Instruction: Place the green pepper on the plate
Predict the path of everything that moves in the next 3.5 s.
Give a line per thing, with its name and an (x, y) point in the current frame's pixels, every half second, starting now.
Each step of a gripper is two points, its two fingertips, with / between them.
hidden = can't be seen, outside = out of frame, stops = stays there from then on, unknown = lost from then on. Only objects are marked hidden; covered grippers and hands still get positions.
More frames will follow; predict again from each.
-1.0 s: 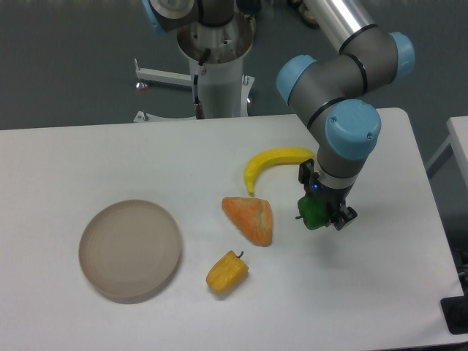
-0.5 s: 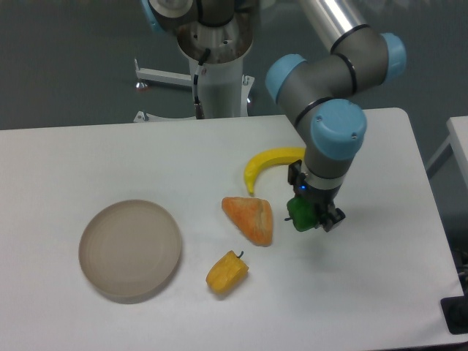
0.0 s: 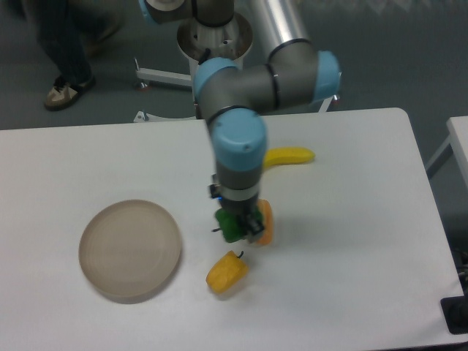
green pepper: (236, 223) (157, 229) (128, 237) (127, 239) (127, 241) stops
gripper: (248, 229)/(241, 220) (159, 237)/(153, 227) (131, 246)/(123, 232) (133, 257)/(113, 224) (159, 252)/(136, 220) (257, 226)/(229, 194) (326, 205)/(301, 171) (336, 208)/(313, 175)

